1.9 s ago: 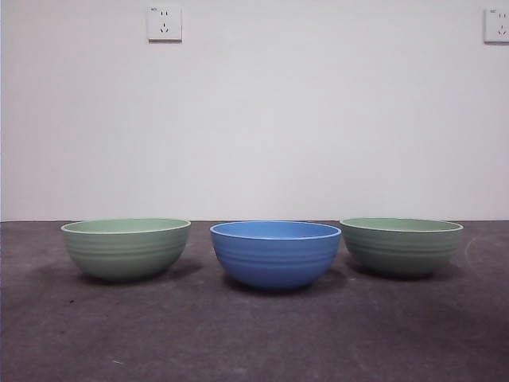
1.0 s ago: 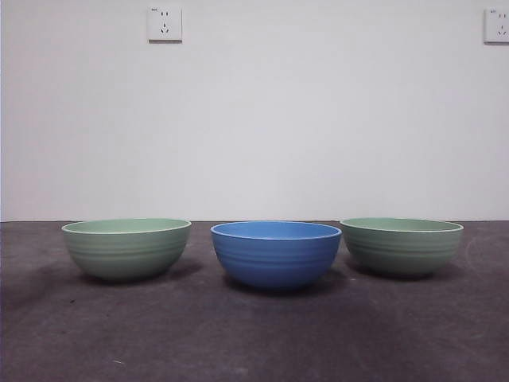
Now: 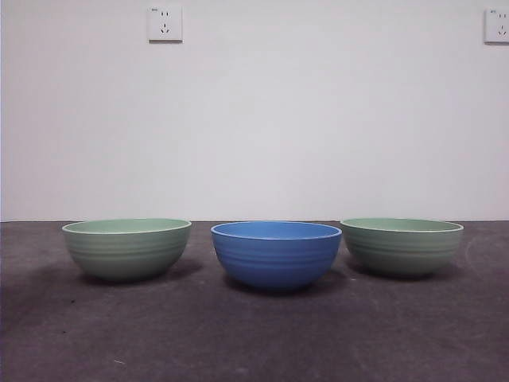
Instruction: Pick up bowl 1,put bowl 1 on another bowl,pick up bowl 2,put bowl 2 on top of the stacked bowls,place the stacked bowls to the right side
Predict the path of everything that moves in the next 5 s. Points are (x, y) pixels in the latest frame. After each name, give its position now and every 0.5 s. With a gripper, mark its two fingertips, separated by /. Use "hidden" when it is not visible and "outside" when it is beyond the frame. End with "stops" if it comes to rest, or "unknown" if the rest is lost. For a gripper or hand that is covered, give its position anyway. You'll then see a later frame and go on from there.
green bowl: (402, 247) (402, 247) (402, 247) (402, 247) (402, 247) (401, 245) (393, 217) (360, 165) (303, 211) (277, 232) (275, 234)
left gripper: outside outside outside outside outside outside outside outside outside (0, 68)/(16, 43) (6, 150)/(66, 125)
right gripper: outside outside (483, 56)/(507, 89) (440, 147)/(507, 175) (423, 207)/(494, 230) (434, 230)/(472, 242) (442, 211)/(449, 212) (408, 158)/(415, 160) (352, 201)/(358, 202) (318, 200)/(338, 203) (352, 78)/(384, 91)

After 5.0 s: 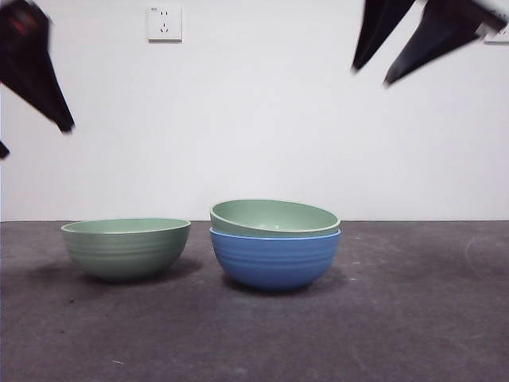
green bowl: (126, 249) (126, 249) (126, 248) (125, 214) (195, 139) (268, 177) (272, 220) (274, 221) (275, 221) (275, 221) (271, 218)
left gripper: (6, 156)/(69, 131) (44, 223)/(107, 214) (59, 237)/(83, 234) (69, 203)/(80, 202) (145, 129)/(151, 127) (217, 163)/(223, 163) (220, 202)/(225, 202) outside outside outside outside
right gripper: (355, 70)/(387, 84) (436, 0)/(468, 6) (440, 0)/(472, 2) (440, 0)/(472, 2) (440, 0)/(472, 2) (428, 0)/(477, 6) (402, 14)/(470, 26) (360, 64)/(434, 90) (309, 160)/(384, 189) (299, 226)/(353, 248) (310, 233)/(336, 247)

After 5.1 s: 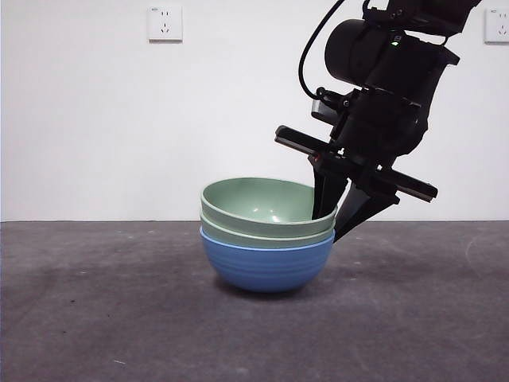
green bowl: (268, 236) (332, 226) (397, 220) (401, 231) stops
green bowl: (269, 217) (332, 208) (397, 203) (401, 215) stops
blue bowl: (267, 255) (331, 244) (397, 235) (401, 246) stops
right gripper: (313, 232)/(332, 244) (375, 219)/(391, 230) (436, 214)/(455, 225) (434, 227)/(465, 244) (449, 160)/(488, 172) (491, 60)/(507, 73) outside outside outside outside outside

